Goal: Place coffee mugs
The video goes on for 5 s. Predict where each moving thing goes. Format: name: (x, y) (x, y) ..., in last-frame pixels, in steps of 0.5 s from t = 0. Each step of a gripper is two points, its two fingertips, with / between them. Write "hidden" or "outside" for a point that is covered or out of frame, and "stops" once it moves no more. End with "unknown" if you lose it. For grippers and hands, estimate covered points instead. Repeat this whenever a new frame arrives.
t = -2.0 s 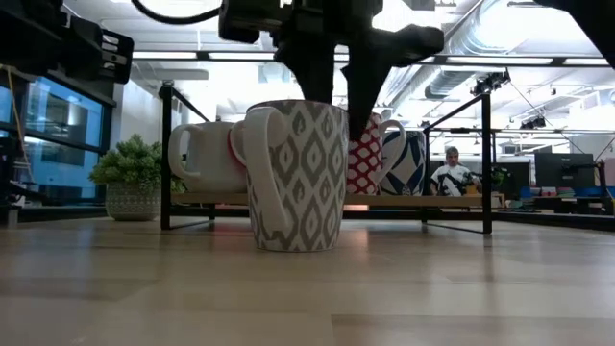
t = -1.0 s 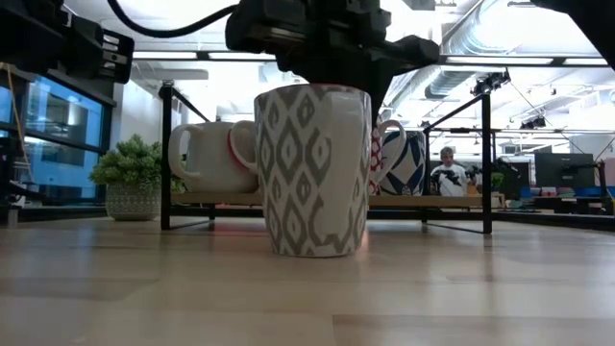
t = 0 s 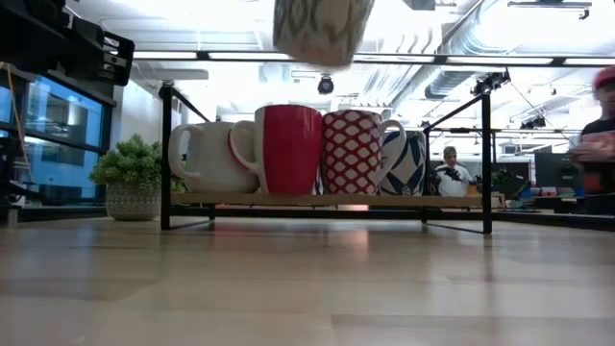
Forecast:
gray and white diamond-patterned mug: (325, 0) (417, 31) (432, 55) (440, 77) (431, 102) (426, 121) (425, 134) (424, 136) (424, 141) (423, 145) (421, 147)
robot's left gripper: (98, 59)/(66, 51) (99, 59)/(67, 51) (104, 61)/(74, 54) (113, 65)/(86, 58) (114, 63)/(87, 56) (114, 63)/(87, 56) (114, 63)/(87, 56) (114, 63)/(87, 55) (114, 63)/(87, 55) (116, 58)/(89, 49) (116, 56)/(89, 47)
robot's right gripper: (356, 22)/(356, 22) (428, 37)/(428, 37) (474, 61)/(474, 61) (455, 83)/(455, 83) (444, 103)/(444, 103) (437, 116)/(437, 116) (444, 134)/(444, 134) (438, 134)/(438, 134) (439, 136)/(439, 136) (440, 143)/(440, 143) (436, 143)/(436, 143)

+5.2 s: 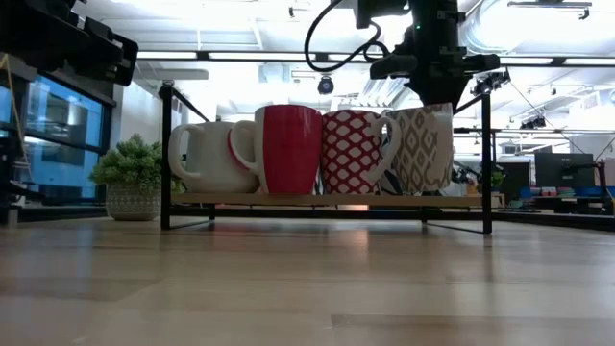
robot's right gripper: (436, 143)/(436, 143) (435, 143)/(435, 143) (433, 143)/(433, 143) (433, 152)/(433, 152) (427, 151)/(438, 148) (428, 142)/(440, 139) (398, 104)/(411, 108) (349, 68)/(362, 77) (339, 88)/(353, 96) (366, 101)/(373, 103) (380, 107)/(380, 107)

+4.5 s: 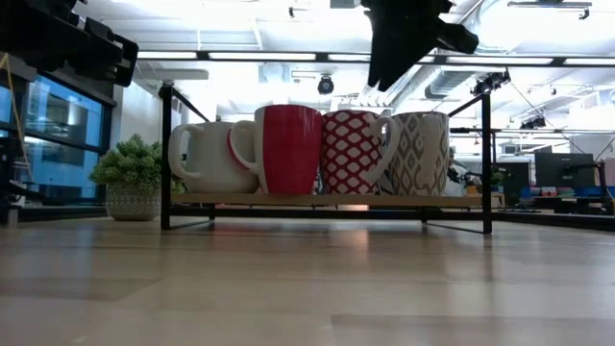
robot's right gripper: (366, 101)/(373, 103) (380, 107)/(380, 107) (388, 111)/(388, 111) (389, 124)/(389, 124) (400, 134)/(400, 134) (398, 136)/(398, 136) (397, 136)/(397, 136) (386, 135)/(386, 135) (375, 134)/(375, 134) (365, 132)/(365, 132) (294, 87)/(294, 87)

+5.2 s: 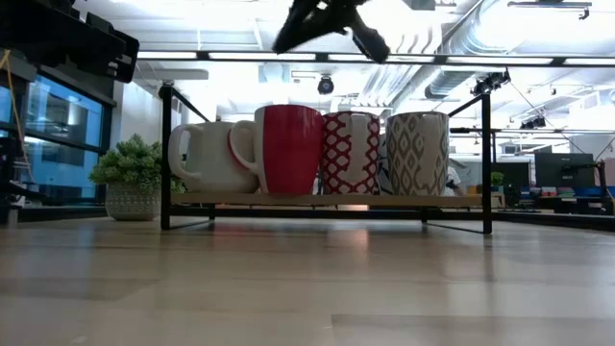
robot's left gripper: (119, 49)/(92, 39) (119, 48)/(92, 38) (119, 48)/(92, 38) (119, 49)/(92, 38) (119, 49)/(92, 38) (119, 49)/(92, 38) (120, 49)/(94, 39) (127, 53)/(103, 43) stops
robot's right gripper: (273, 69)/(273, 69) (225, 7)/(225, 7) (272, 92)/(272, 92) (259, 107)/(259, 107) (229, 83)/(234, 88) (261, 105)/(275, 115) (264, 107)/(276, 115) (266, 111)/(277, 117) (268, 125)/(279, 130) (271, 134)/(278, 137) (273, 136)/(277, 138)

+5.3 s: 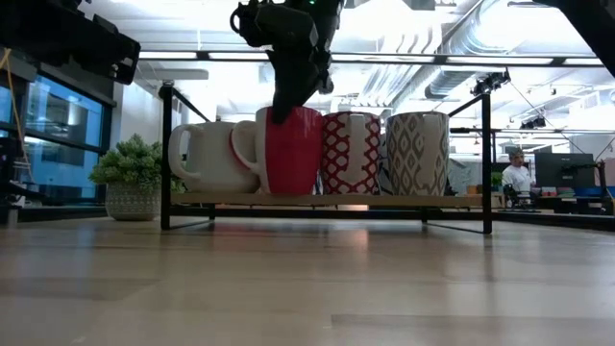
robot's left gripper: (128, 49)/(105, 39) (128, 49)/(105, 39) (128, 49)/(105, 38) (128, 50)/(105, 38) (129, 46)/(106, 34) (132, 38)/(110, 24) (133, 38)/(110, 24) (138, 42)/(117, 28) stops
robot's right gripper: (275, 137)/(277, 138) (279, 138)/(279, 138) (282, 139)/(282, 139) (289, 142)/(289, 142) (291, 129)/(291, 129) (296, 130)/(296, 130) (296, 131)/(296, 131) (294, 132)/(294, 132) (296, 133)/(296, 133) (295, 138)/(295, 138) (294, 139)/(294, 139)

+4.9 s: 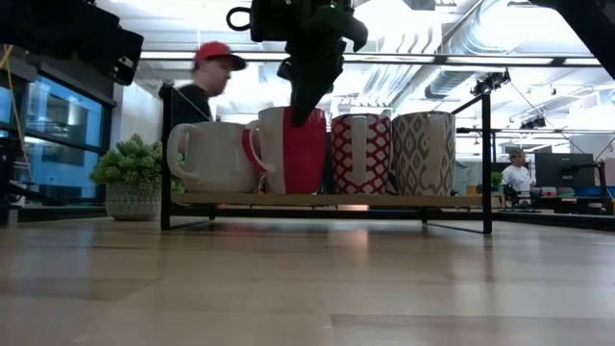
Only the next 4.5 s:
robot's left gripper: (138, 42)/(118, 28) (138, 42)/(118, 28) (138, 42)/(118, 28) (138, 42)/(118, 28) (138, 42)/(118, 28) (138, 42)/(118, 29) (138, 42)/(118, 29) (139, 39)/(119, 24) (143, 31)/(124, 14) (155, 42)/(142, 24)
robot's right gripper: (294, 138)/(294, 138) (295, 139)/(294, 139) (294, 139)/(294, 139) (296, 140)/(294, 140) (295, 139)/(294, 140) (300, 114)/(299, 116) (343, 45)/(343, 54) outside/(404, 2) (489, 39)/(488, 45) (507, 85)/(498, 93)

